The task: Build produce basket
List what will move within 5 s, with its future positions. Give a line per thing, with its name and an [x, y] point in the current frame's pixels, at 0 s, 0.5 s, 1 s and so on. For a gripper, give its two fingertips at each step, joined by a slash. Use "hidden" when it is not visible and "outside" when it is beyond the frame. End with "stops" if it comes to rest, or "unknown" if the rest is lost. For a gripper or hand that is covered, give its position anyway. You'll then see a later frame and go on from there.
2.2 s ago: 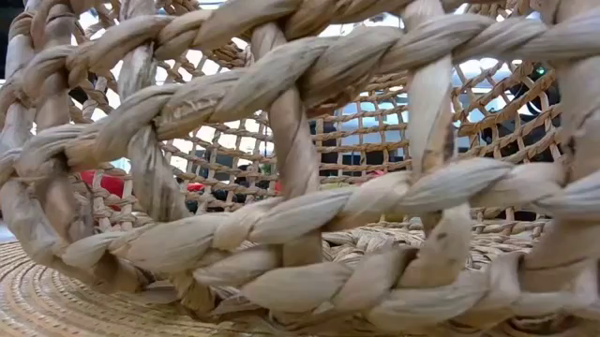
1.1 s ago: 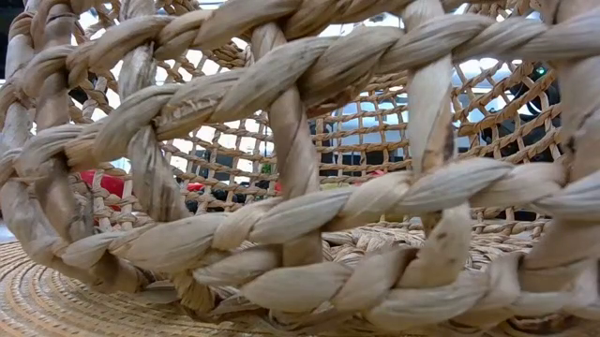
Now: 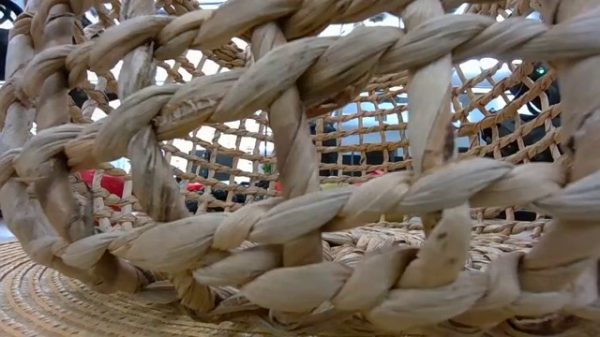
black robot gripper: outside outside outside outside outside outside outside outside [267, 159]/[330, 164] [245, 178]/[283, 179] [215, 184]/[251, 185]

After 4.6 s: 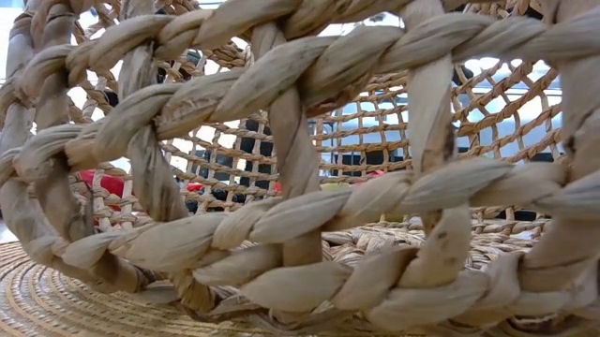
black robot gripper: [239, 183]/[272, 183] [209, 185]/[246, 186] [178, 187]/[220, 189] [147, 182]/[186, 182] [121, 172]/[163, 172] [117, 168]/[159, 168] [121, 172]/[163, 172] [126, 173]/[164, 173] [149, 136]/[189, 136] [177, 91]/[220, 91] [205, 45]/[252, 45]

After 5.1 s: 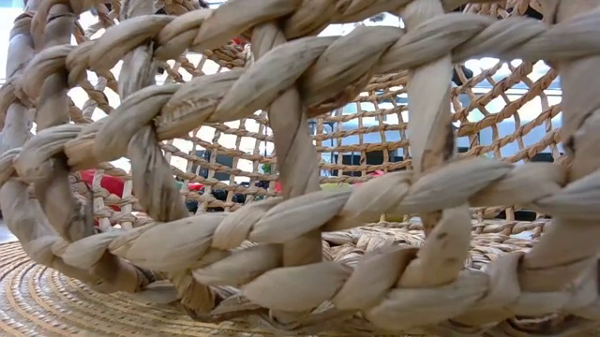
woven basket: [309, 159] [309, 159] [309, 159] [309, 159] [316, 129] [316, 128] [313, 152] [313, 159] [321, 158] stops
red pomegranate: [234, 36] hidden hidden [332, 9] [321, 87] [284, 152] [254, 170] [245, 171] [214, 174] [207, 173] [216, 174]
black robot gripper: [211, 36]/[258, 36] outside outside [298, 7]/[366, 7] [289, 69]/[362, 69] [288, 88]/[361, 77] outside outside outside outside [164, 33]/[202, 33]

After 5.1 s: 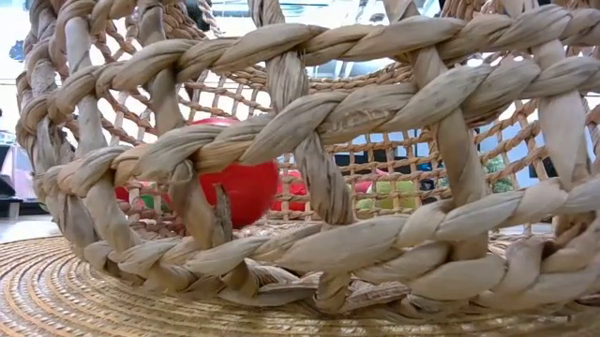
woven basket: [323, 155] [323, 155] [323, 155] [323, 155] [323, 155] [323, 155] [323, 155] [323, 155] [323, 155] [319, 158] [307, 165]
red pomegranate: [218, 174] [208, 174] [212, 174] [212, 174] [206, 174] [206, 174] [206, 174] [206, 174] [206, 174] [208, 173] [193, 178]
red-orange apple: hidden hidden hidden hidden hidden hidden hidden hidden [309, 47] [333, 52] [291, 142]
black robot gripper: [164, 33]/[202, 33] [145, 126]/[192, 117] [150, 150]/[195, 150] [150, 164]/[195, 164] [149, 164]/[191, 164] [143, 144]/[185, 144] outside outside [286, 23]/[342, 28] [298, 23]/[367, 32] outside

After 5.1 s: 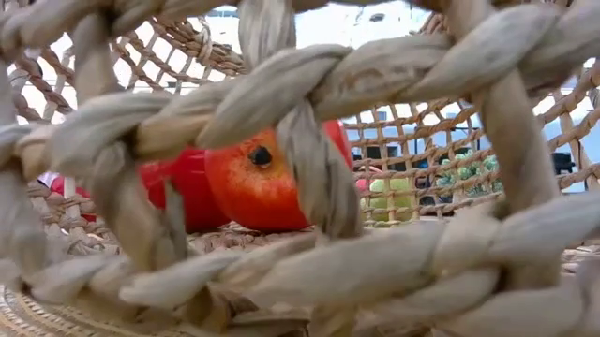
red-orange apple: [278, 164] [277, 165] [277, 165] [277, 165] [277, 165] [277, 165] [277, 165] [277, 165] [277, 165] [270, 160] [229, 152]
red bell pepper: hidden hidden hidden hidden hidden hidden hidden hidden [330, 9] [349, 89] [358, 156]
black robot gripper: outside outside [210, 61]/[248, 61] [164, 106]/[206, 106] [152, 130]/[194, 130] [156, 125]/[196, 125] outside outside [291, 9]/[370, 5] [274, 46]/[373, 41] outside

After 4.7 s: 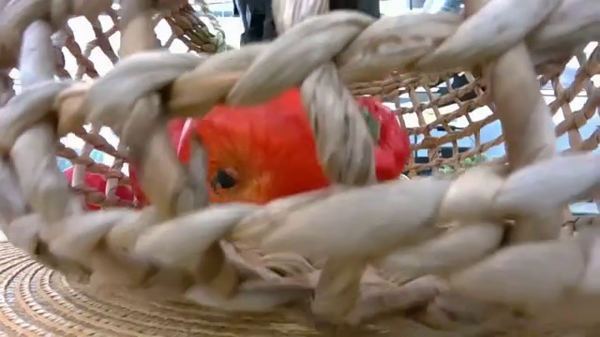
red-orange apple: [266, 157] [204, 148] [167, 142] [167, 142] [166, 144] [167, 149] [176, 154] [184, 158] stops
red bell pepper: [362, 142] [356, 165] [352, 178] stops
black robot gripper: [262, 70]/[375, 66] outside outside outside [262, 71]/[306, 68] [259, 82]/[300, 82] [260, 87]/[300, 87] [262, 93]/[300, 93] [244, 88]/[281, 88] [230, 84]/[267, 84] outside

